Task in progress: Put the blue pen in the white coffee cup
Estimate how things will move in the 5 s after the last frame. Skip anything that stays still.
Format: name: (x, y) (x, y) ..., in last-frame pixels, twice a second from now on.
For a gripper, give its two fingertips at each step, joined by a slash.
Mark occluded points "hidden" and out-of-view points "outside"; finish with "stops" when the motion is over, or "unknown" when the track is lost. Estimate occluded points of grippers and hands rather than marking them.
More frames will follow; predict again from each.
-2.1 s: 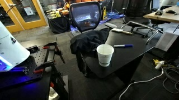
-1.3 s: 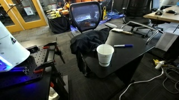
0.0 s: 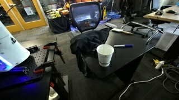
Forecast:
blue and white pen: (124, 46) (124, 46) (124, 46) (124, 46) (124, 46) (124, 46) (126, 43) (127, 42) hidden hidden hidden
gripper: (131, 21)/(123, 18) (132, 34)/(125, 29) (132, 42)/(125, 36) (131, 45)/(125, 39) (131, 49)/(125, 42) (129, 48)/(126, 45) (129, 47)/(128, 46) (134, 34)/(133, 33) (129, 19)/(128, 18) (118, 15)/(117, 15) (119, 16)/(117, 15)

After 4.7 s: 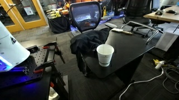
blue and white pen: hidden hidden hidden hidden (132, 19) (129, 16) (126, 14) (118, 16) (112, 18) (106, 24) (105, 31)
gripper: (118, 15)/(117, 15) (122, 15)/(121, 15) (131, 17)/(130, 16) (137, 17)/(137, 17) (137, 17)/(138, 17) (130, 11)/(133, 11) (128, 11)/(132, 12) (118, 11)/(123, 11) (111, 13)/(115, 13) (105, 22)/(108, 22) (103, 29)/(106, 29)

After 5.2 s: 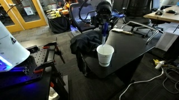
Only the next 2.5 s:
blue and white pen: (105, 35) (107, 42) (109, 49) (107, 55) (106, 57) (105, 57)
gripper: (103, 33)/(107, 33) (107, 40)/(110, 41) (109, 46)/(112, 46) (105, 46)/(113, 47) (100, 35)/(119, 35) (96, 20)/(117, 16)

